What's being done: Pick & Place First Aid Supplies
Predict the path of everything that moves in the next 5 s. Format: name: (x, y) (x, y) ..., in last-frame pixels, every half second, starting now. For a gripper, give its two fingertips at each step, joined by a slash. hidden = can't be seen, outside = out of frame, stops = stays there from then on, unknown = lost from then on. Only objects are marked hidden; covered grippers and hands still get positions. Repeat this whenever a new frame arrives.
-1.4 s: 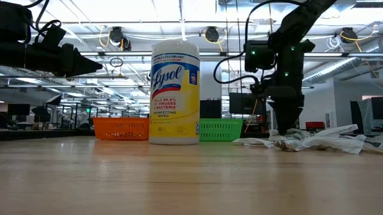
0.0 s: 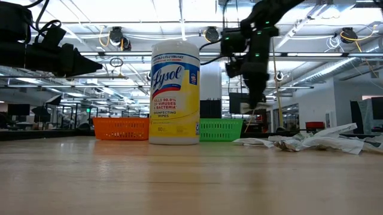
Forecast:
small white bandage packet: (254, 107) (240, 113) (226, 119) (214, 123) hidden hidden hidden hidden hidden hidden hidden
robot's right gripper: (251, 107)/(251, 107) (217, 111)/(217, 111) (213, 121)/(213, 121) (220, 111)/(226, 110) (242, 89)/(254, 89) (301, 93)/(320, 93) (367, 108)/outside outside outside outside (341, 96)/(341, 96)

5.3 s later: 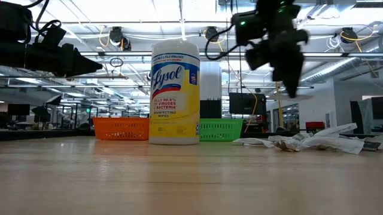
robot's right gripper: (294, 97)/(294, 97) (230, 111)/(230, 111) (215, 113)/(215, 113) (214, 102)/(218, 103) (245, 98)/(255, 99) (278, 100)/(294, 103) (344, 93)/(368, 96) outside outside outside outside

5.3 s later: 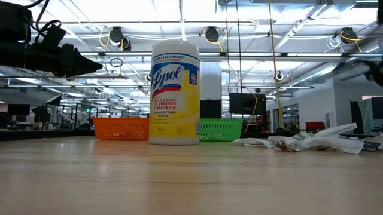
flat wrapped bandage: hidden hidden (308, 109) (252, 109) (220, 111) hidden hidden hidden hidden hidden hidden
robot's right gripper: outside outside (303, 105)/(303, 105) (255, 105)/(255, 105) (219, 113)/(219, 113) (216, 119)/(217, 118) (221, 108)/(231, 105) (251, 106)/(265, 104) (316, 120)/(335, 116) (371, 125)/outside outside

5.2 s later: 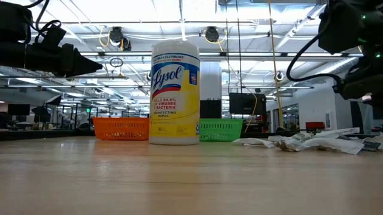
creased wrapped bandage: (376, 140) (377, 140) (369, 129) (351, 112) (281, 107) (232, 107) hidden hidden hidden hidden hidden
robot's right gripper: outside outside outside (349, 110)/(349, 110) (275, 106)/(275, 106) (226, 109)/(226, 109) (218, 108)/(218, 107) (225, 107)/(229, 107) (278, 109)/(288, 109) (335, 114)/(350, 114) outside

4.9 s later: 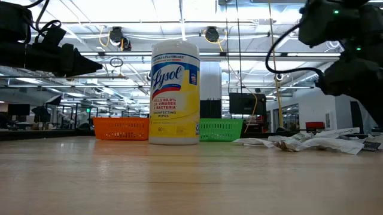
curved white wrapped bandage: (376, 139) (378, 140) (379, 128) (329, 116) (279, 105) (236, 106) (216, 111) hidden hidden hidden hidden
robot's right gripper: outside outside outside (344, 114)/(344, 114) (289, 104)/(289, 104) (238, 110)/(238, 110) (219, 116)/(219, 116) (218, 114)/(219, 112) (238, 101)/(244, 100) (272, 107)/(283, 107) (310, 119)/(320, 118)

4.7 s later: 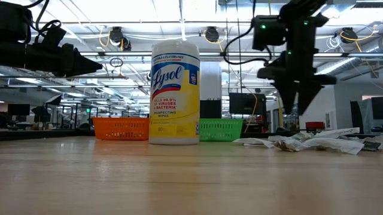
flat wrapped bandage: hidden hidden hidden (339, 137) (302, 127) (256, 113) (224, 116) hidden hidden hidden hidden
robot's right gripper: (288, 111)/(298, 111) (319, 123)/(328, 121) (318, 129)/(326, 127) (324, 130)/(325, 130) (306, 110)/(306, 110) (246, 102)/(246, 102) (211, 113)/(211, 113) (207, 115)/(208, 114) (209, 105)/(217, 105) (240, 104)/(249, 105) (286, 112)/(298, 115)

